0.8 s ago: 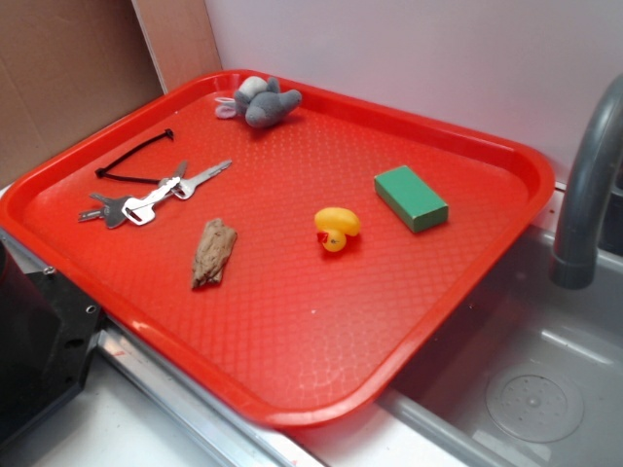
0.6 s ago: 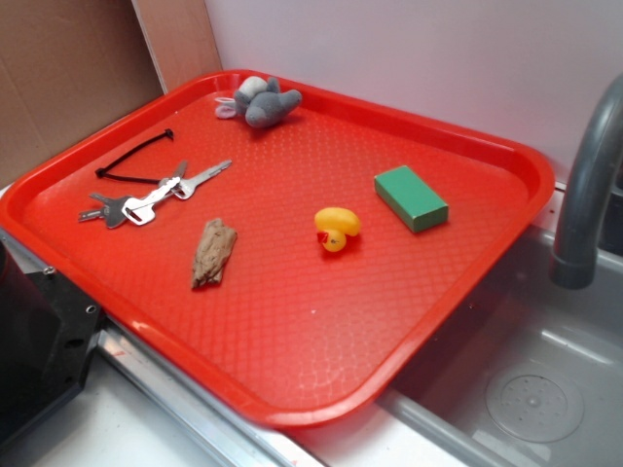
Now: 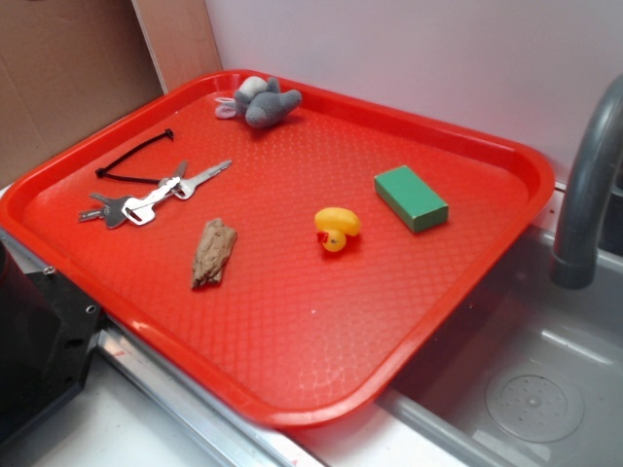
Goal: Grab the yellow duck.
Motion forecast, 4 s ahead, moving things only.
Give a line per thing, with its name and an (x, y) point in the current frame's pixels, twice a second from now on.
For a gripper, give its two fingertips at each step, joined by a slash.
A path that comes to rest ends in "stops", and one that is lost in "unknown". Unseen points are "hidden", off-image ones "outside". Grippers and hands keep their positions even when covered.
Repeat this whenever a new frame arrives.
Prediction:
robot's right gripper: outside/(54, 3) outside (275, 1)/(333, 24) (265, 62)/(319, 95) (269, 155)/(308, 198) (266, 167)/(304, 211) (302, 180)/(338, 229) (325, 208)/(360, 260) (322, 234)/(348, 269)

